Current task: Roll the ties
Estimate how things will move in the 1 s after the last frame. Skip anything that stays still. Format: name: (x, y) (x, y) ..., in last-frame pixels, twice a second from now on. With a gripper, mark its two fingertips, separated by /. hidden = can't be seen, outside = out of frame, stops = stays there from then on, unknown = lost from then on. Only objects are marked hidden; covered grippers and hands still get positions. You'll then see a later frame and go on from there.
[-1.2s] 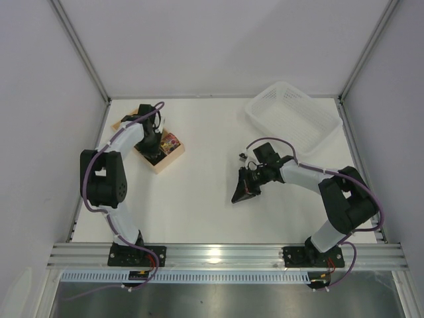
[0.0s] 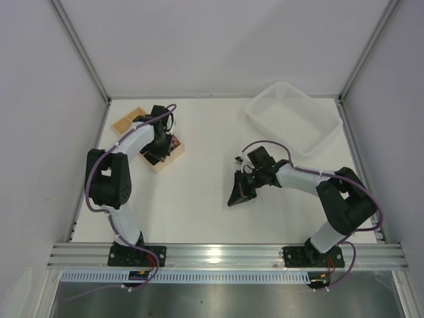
robot's left gripper: (163, 161)/(163, 161) (170, 165)/(172, 165) (202, 183)/(218, 193)
robot's right gripper: (228, 204)/(228, 204) (230, 203)/(230, 203) (240, 191)/(255, 194)

